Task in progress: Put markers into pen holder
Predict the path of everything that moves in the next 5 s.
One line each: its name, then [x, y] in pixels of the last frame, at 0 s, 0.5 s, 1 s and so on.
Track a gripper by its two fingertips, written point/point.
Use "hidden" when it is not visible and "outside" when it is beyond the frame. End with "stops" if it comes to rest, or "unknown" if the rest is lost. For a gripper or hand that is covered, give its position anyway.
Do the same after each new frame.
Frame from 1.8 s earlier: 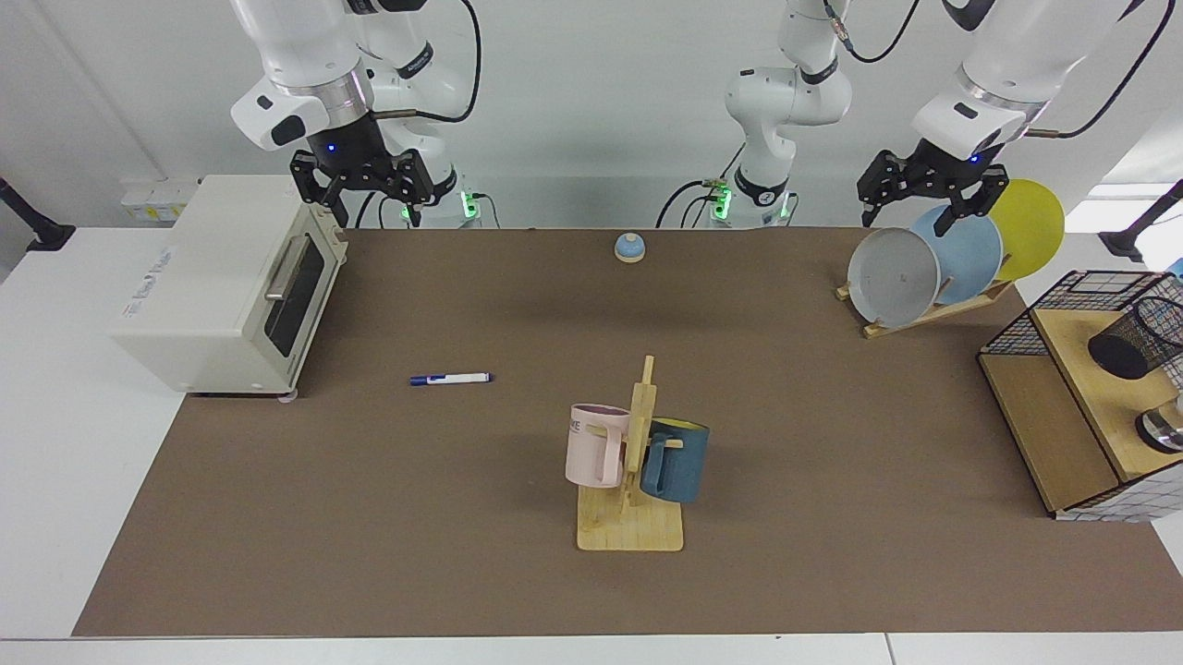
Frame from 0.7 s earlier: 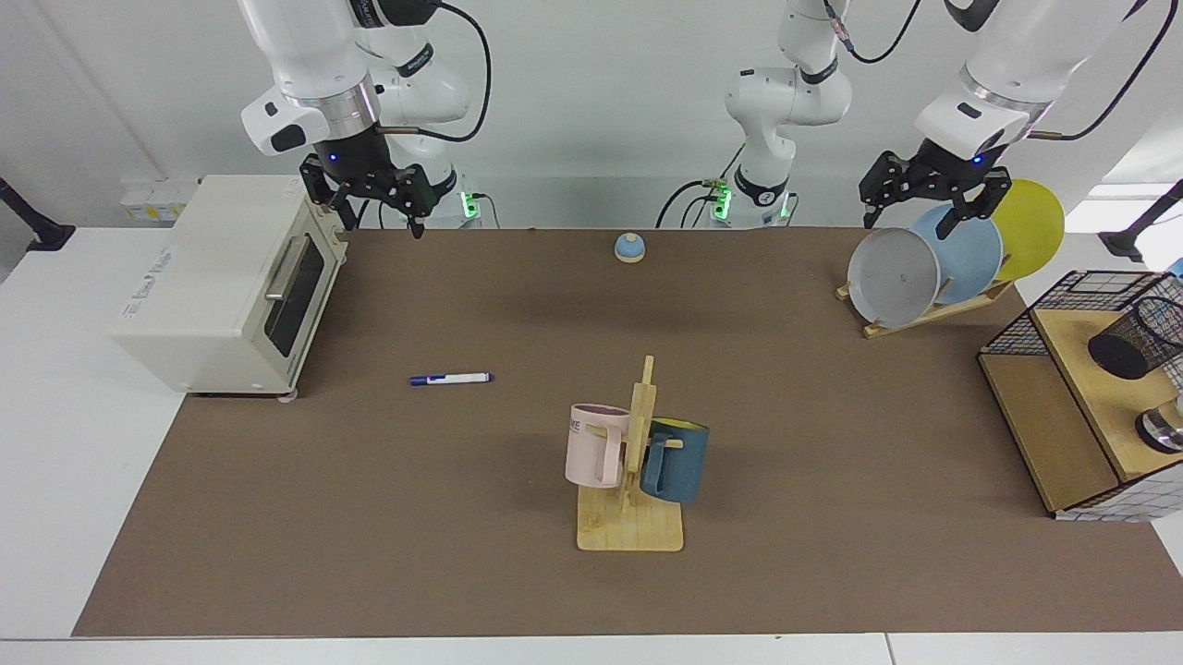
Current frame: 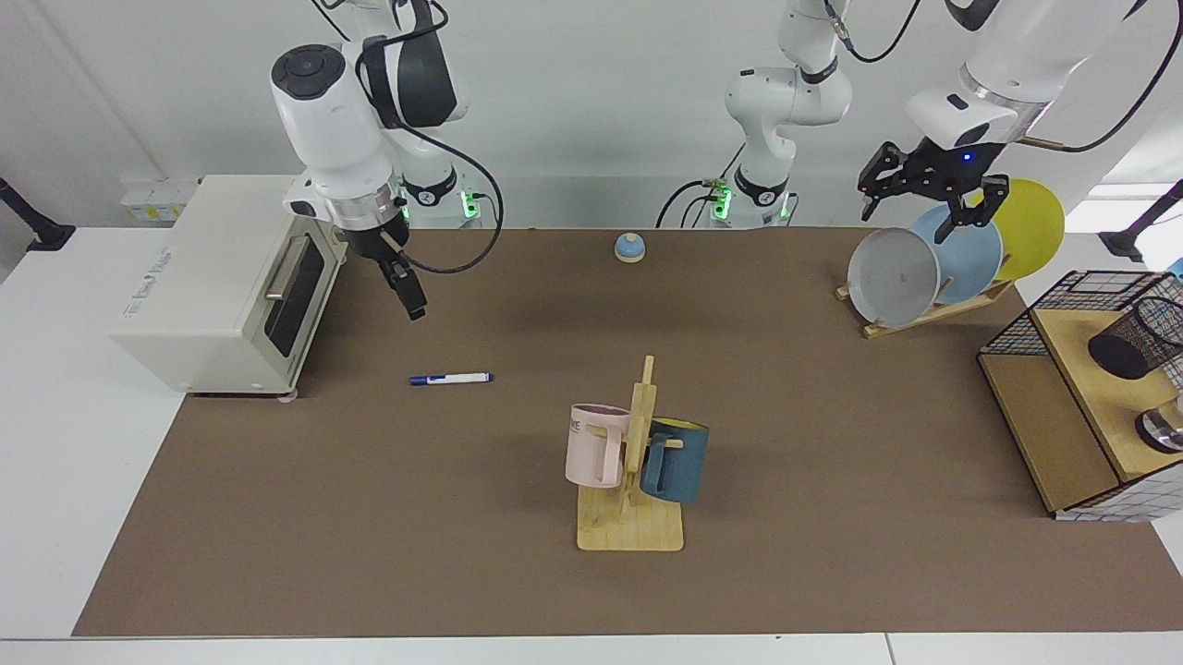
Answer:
blue and white marker: [451, 379] [451, 379] [451, 379] [451, 379] [451, 379] [451, 379] [451, 382] [449, 384] [440, 351] [434, 274] [512, 234]
left gripper: [401, 299]/[416, 320] [411, 329]/[420, 350] [416, 345]/[422, 365] [424, 367]/[433, 390] [431, 384]/[440, 408] [431, 385]/[441, 407] [434, 387]/[442, 402] [436, 385]/[440, 393] [427, 353]/[431, 360] [423, 278]/[426, 285] [504, 238]/[507, 245]
right gripper: [863, 220]/[937, 242] [862, 215]/[935, 241] [860, 212]/[932, 240] [852, 204]/[924, 232] [843, 197]/[915, 225] [839, 196]/[909, 225] [838, 195]/[908, 225] [835, 194]/[905, 224] [833, 194]/[903, 223] [832, 194]/[902, 222] [794, 190]/[858, 226]

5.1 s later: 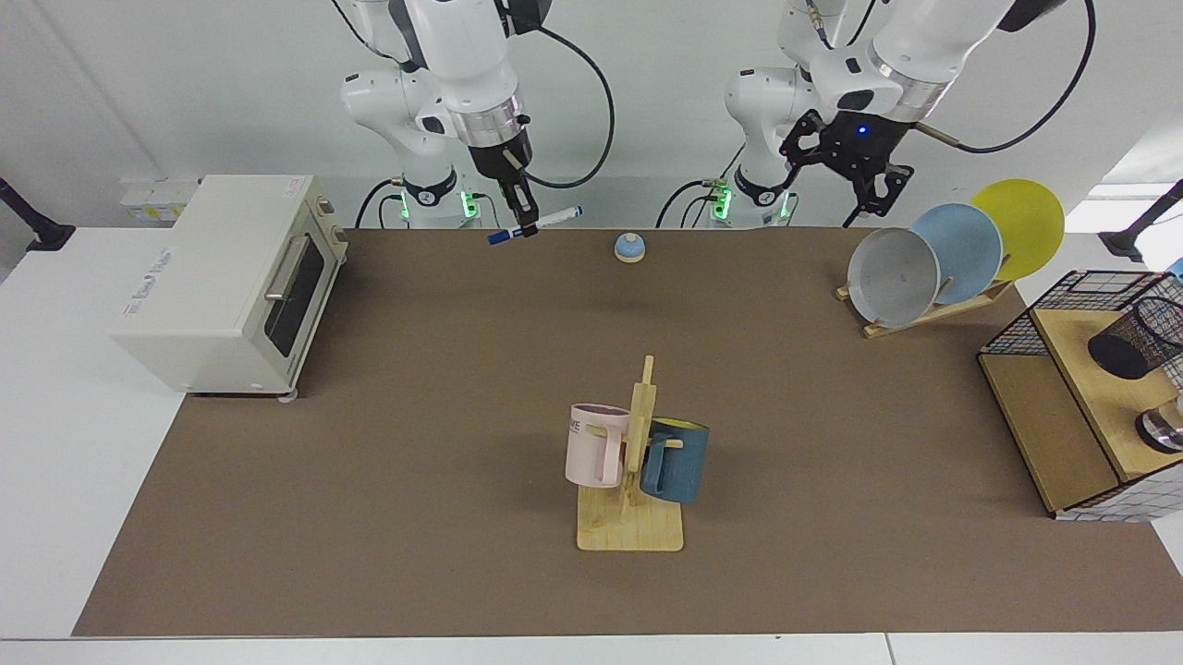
blue and white marker: [534, 224] [605, 211] [618, 225] [636, 228] [645, 229] [645, 231] [647, 231] [649, 233] [652, 237] [666, 245] [740, 257]
left gripper: [527, 227]/[530, 235] [596, 215]/[599, 222] [609, 229]/[612, 237] [629, 231]/[633, 239] [640, 233]/[643, 240] [640, 234]/[643, 242] [640, 235]/[643, 242] [638, 233]/[643, 245] [633, 236]/[645, 250] [596, 241]/[612, 258] [490, 242]/[536, 262]
right gripper: [784, 188]/[845, 227] [692, 209]/[733, 247] [662, 211]/[717, 244] [653, 213]/[683, 243] [649, 215]/[663, 242] [654, 224]/[659, 235] [654, 225]/[658, 235] [654, 227]/[658, 235] [658, 230]/[663, 238] [675, 236]/[680, 245] [747, 244]/[756, 251]

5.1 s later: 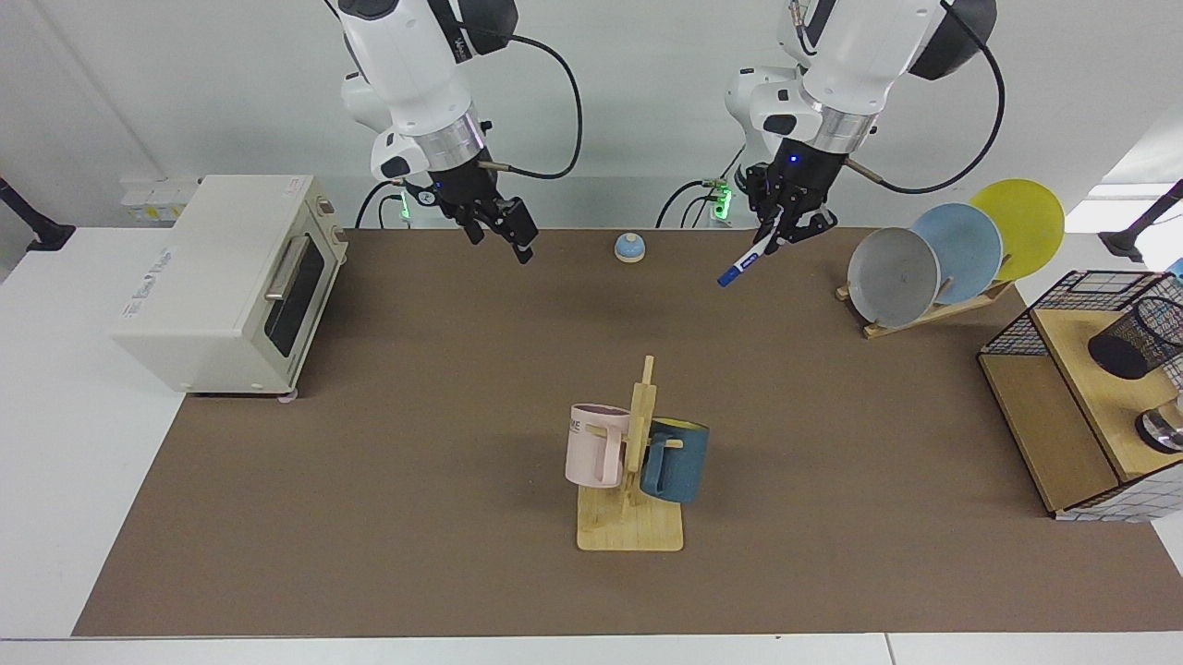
blue and white marker: [750, 259] [826, 250] [917, 248] [978, 240] [1050, 237] [1122, 249] [1164, 265] [1177, 271] [1179, 272] [1181, 269] hidden
left gripper: [475, 242]/[525, 262] [416, 251]/[480, 257] [389, 248]/[459, 247] [354, 242]/[424, 241] [338, 236]/[408, 238] stops
right gripper: [758, 246]/[767, 251] [833, 235]/[844, 239] [927, 231]/[940, 234] [991, 224]/[1004, 228] [1069, 220]/[1082, 225] [1145, 231]/[1155, 236] outside outside outside outside outside

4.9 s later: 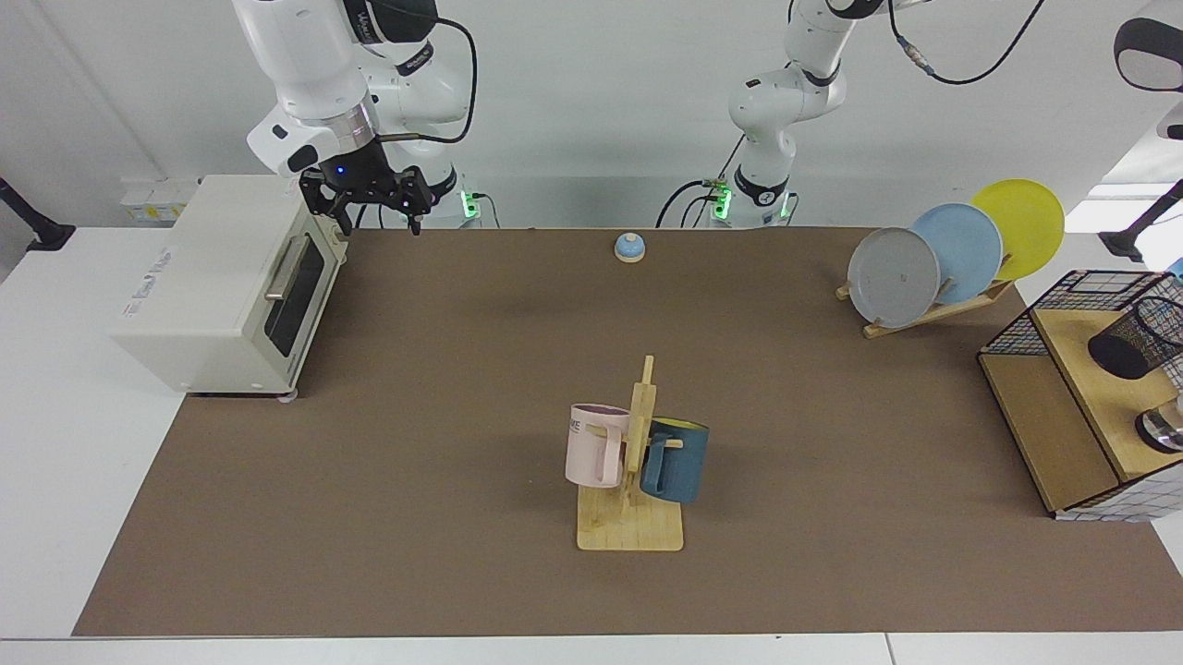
blue and white marker: hidden hidden [1181, 312] [1181, 320] [1177, 318] [1168, 325] [1165, 325] [1154, 332] stops
right gripper: outside outside outside outside outside outside [1177, 316]/[1181, 323] [1172, 316]/[1181, 328] [1167, 304]/[1181, 322] outside [1111, 233]/[1165, 281]

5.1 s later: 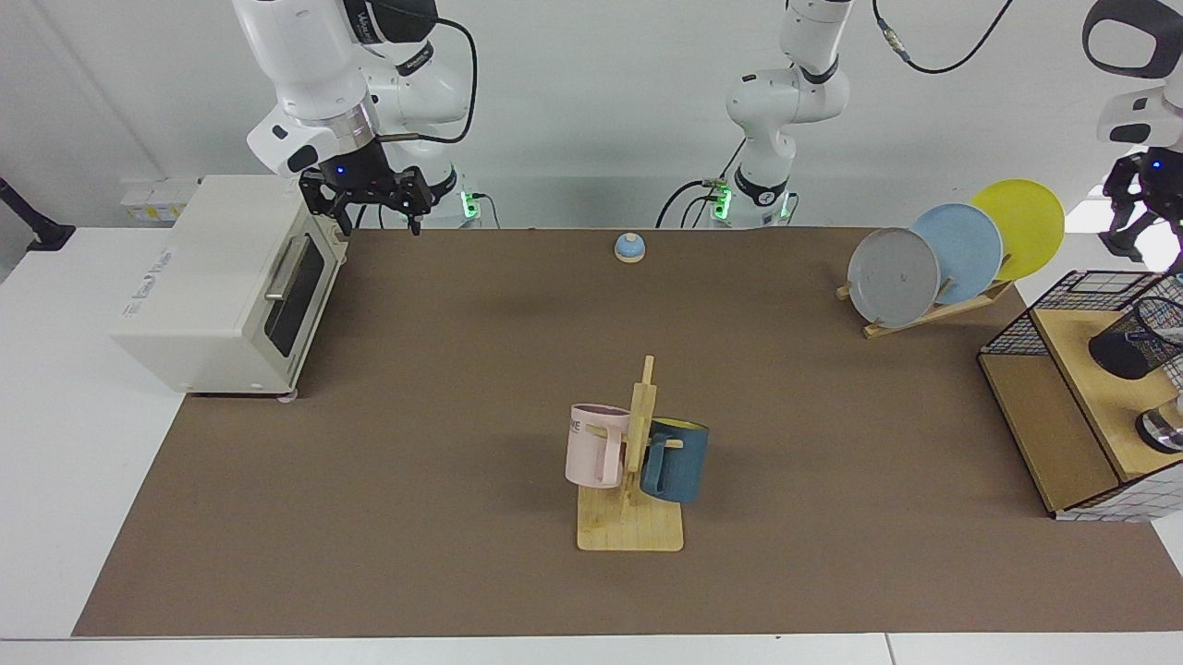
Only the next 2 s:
right gripper: [1111, 233]/[1165, 281] [990, 229]/[1062, 263] [866, 231]/[940, 252] [850, 226]/[924, 242] [884, 227]/[958, 236]

